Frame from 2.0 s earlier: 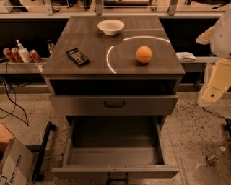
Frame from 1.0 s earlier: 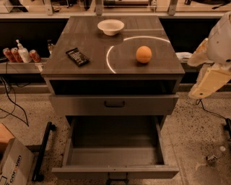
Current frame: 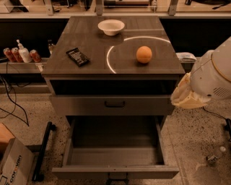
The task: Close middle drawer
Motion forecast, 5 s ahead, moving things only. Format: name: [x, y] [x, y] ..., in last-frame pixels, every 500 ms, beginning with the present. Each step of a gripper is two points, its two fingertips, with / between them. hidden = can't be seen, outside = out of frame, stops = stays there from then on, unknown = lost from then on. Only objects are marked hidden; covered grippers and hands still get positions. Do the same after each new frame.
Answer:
robot gripper: [171, 98]/[172, 103] [166, 105]/[167, 109] [161, 112]/[162, 116] [155, 120]/[156, 125] [151, 126]/[152, 131] [146, 132]/[147, 136] [141, 138]/[142, 143] [140, 148]/[141, 152] [139, 155]/[140, 160] [139, 158]/[140, 162] [138, 160]/[139, 165]

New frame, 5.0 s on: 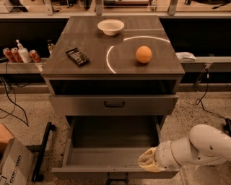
grey drawer with black handle: [115, 146] [115, 146] [115, 146] [115, 146] [115, 145] [115, 142] [115, 137] [115, 136] [115, 135] [115, 130] [115, 126]
robot gripper: [138, 160]/[139, 165] [138, 165]/[139, 169] [138, 169]/[138, 173] [138, 171]/[139, 175] [139, 172]/[140, 176] [140, 171]/[141, 175] [141, 167]/[141, 171] [140, 165]/[140, 169] [138, 158]/[138, 162] [135, 149]/[135, 152] [133, 140]/[134, 143]

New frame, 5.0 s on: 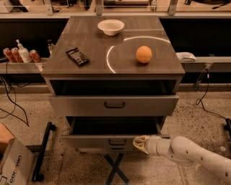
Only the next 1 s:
robot gripper: [133, 140]/[134, 143] [133, 135]/[131, 142] [133, 134]/[129, 149]

